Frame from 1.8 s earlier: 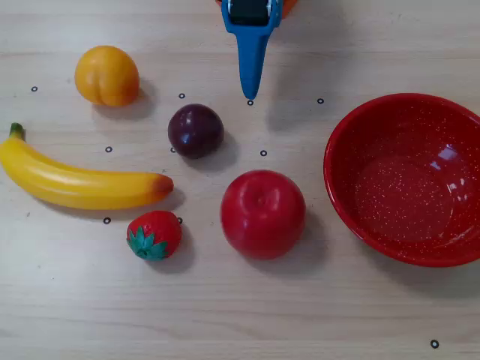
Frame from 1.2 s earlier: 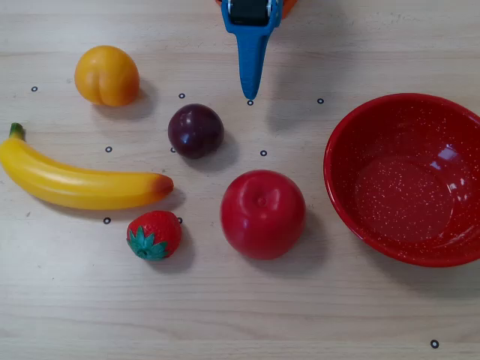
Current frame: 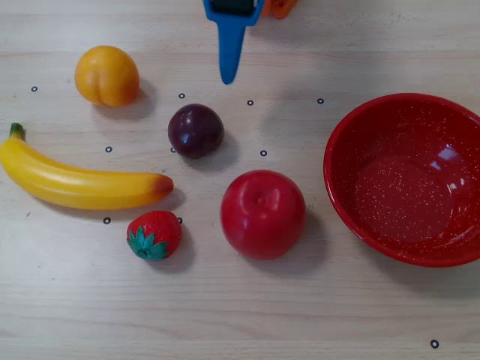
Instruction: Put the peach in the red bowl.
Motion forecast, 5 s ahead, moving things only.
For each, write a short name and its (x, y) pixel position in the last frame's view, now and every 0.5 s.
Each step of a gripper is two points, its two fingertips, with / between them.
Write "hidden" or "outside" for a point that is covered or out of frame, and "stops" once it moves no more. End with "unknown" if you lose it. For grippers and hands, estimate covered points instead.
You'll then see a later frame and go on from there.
yellow-orange peach: (107, 76) (107, 76) (107, 76) (107, 76) (107, 76) (107, 76) (107, 76) (106, 76) (105, 75) (106, 68) (107, 60)
blue gripper: (227, 83)/(229, 77) (188, 53)/(193, 49) (110, 47)/(122, 31) (88, 74)/(109, 21) (91, 106)/(110, 43) (100, 118)/(117, 52) (107, 124)/(120, 57) (105, 119)/(112, 57) (104, 114)/(105, 56) (105, 108)/(108, 49) (106, 102)/(110, 42)

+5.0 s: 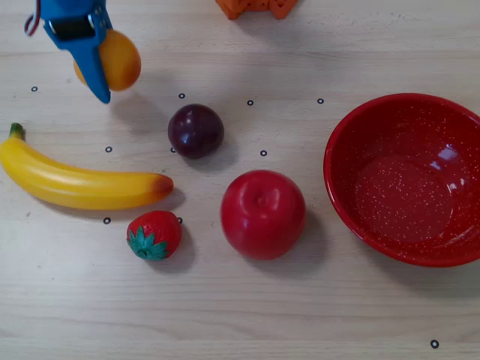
yellow-orange peach: (107, 60) (213, 95) (319, 129) (425, 164) (426, 188) (425, 208) (423, 215) (423, 218) stops
blue gripper: (106, 102)/(110, 42) (219, 140)/(206, 76) (332, 178)/(302, 110) (445, 216)/(397, 144) (460, 225)/(395, 146) (455, 195)/(394, 129) (371, 97)/(351, 71) (286, 47)/(285, 40) (248, 61)/(249, 56) (248, 97)/(248, 90) (250, 99)/(250, 92)

